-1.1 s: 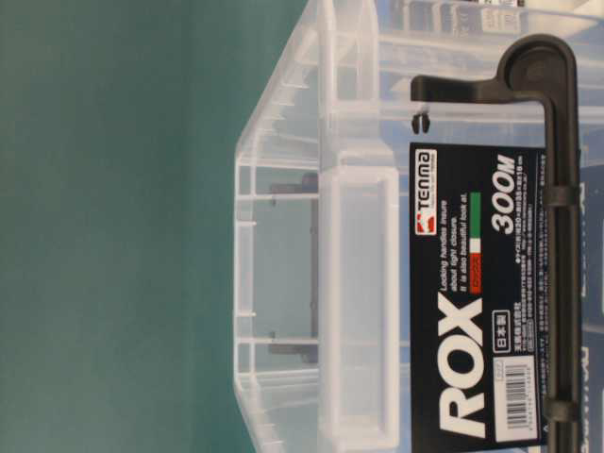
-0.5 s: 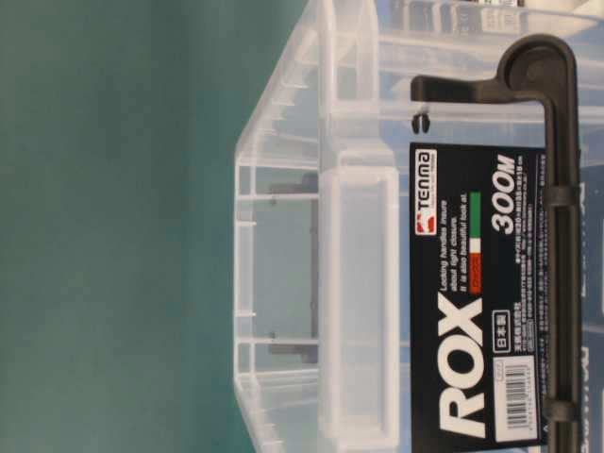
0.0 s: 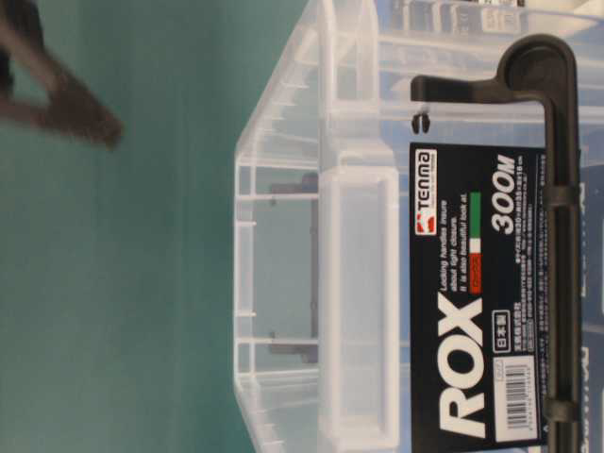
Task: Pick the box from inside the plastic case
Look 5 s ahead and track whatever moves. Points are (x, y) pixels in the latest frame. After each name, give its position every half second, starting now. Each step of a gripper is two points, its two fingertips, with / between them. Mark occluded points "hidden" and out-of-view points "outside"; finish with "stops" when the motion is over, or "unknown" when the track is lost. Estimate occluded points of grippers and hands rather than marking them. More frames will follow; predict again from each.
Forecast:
clear plastic storage case: (425, 245) (425, 245) (425, 245) (425, 245) (425, 245) (425, 245) (425, 248) (424, 254) (424, 260) stops
black robot gripper: (115, 142)/(121, 129) (258, 224)/(263, 216) (364, 254)/(361, 240) (457, 263)/(436, 236) (468, 265)/(445, 240) (476, 267)/(459, 248) (425, 242)/(412, 229) (286, 175)/(275, 171) (147, 108)/(139, 112) outside outside

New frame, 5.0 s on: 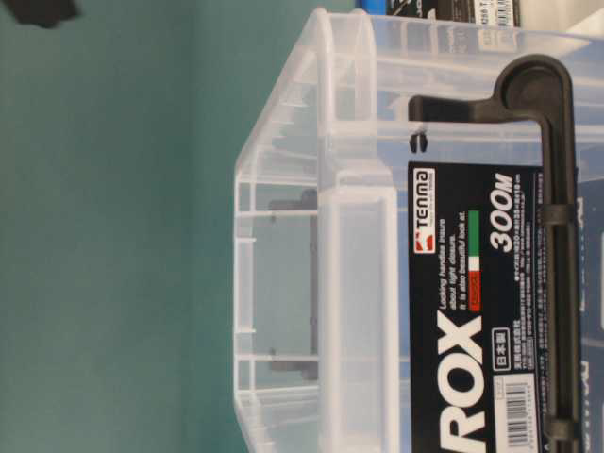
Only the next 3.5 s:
small black box with white label: hidden (486, 14) (513, 17) (519, 15) (525, 15) stops
black robot gripper: outside outside outside outside (397, 33)/(384, 13) (272, 64)/(296, 30) outside outside

